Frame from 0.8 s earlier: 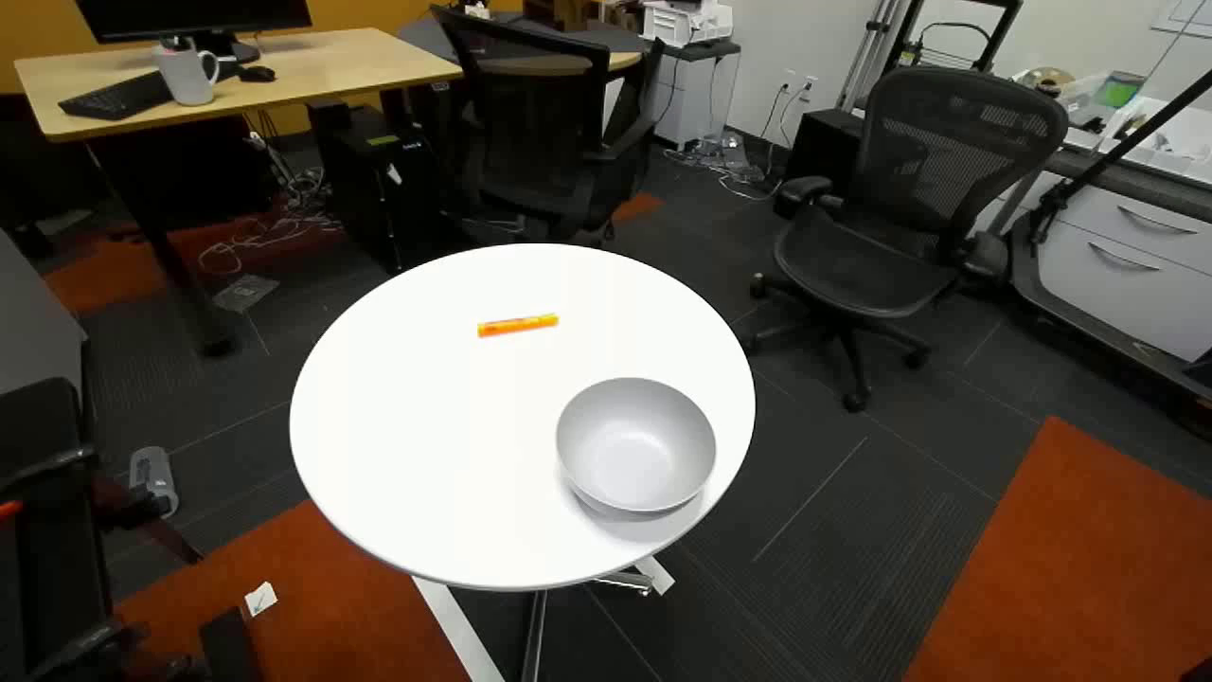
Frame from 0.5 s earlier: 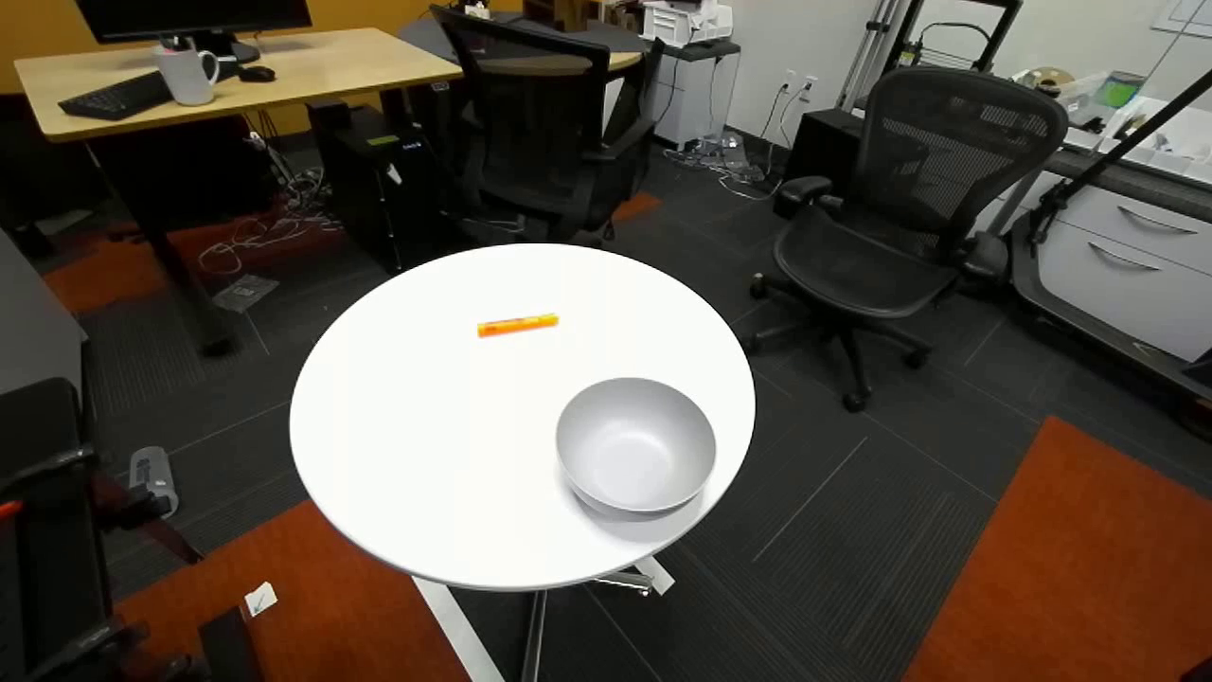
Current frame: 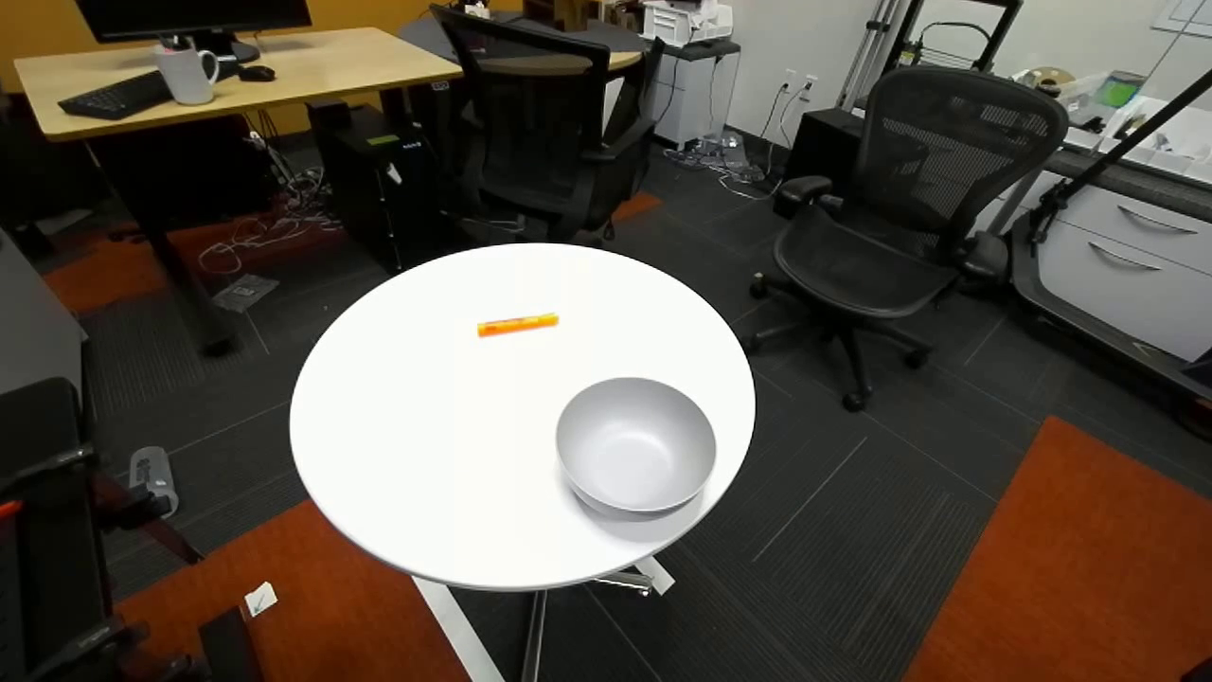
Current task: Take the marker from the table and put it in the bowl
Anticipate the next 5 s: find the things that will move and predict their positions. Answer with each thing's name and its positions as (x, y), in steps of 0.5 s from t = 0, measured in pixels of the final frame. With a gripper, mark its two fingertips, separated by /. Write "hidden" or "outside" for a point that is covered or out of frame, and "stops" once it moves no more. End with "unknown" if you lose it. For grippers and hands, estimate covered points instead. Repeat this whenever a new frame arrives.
orange marker: (517, 324) (517, 324) (517, 324) (517, 324) (517, 324) (517, 324) (517, 324) (529, 306) (550, 285) (599, 288) (612, 348)
gripper: outside/(12, 211) (325, 240)/(283, 211) (439, 255)/(404, 220) (477, 277)/(455, 239) (512, 302)/(496, 265) (529, 332)/(514, 295) (528, 336)/(520, 316) (529, 327)/(526, 320) (560, 286)/(557, 278) (611, 294)/(610, 284) (642, 357)/(642, 344)

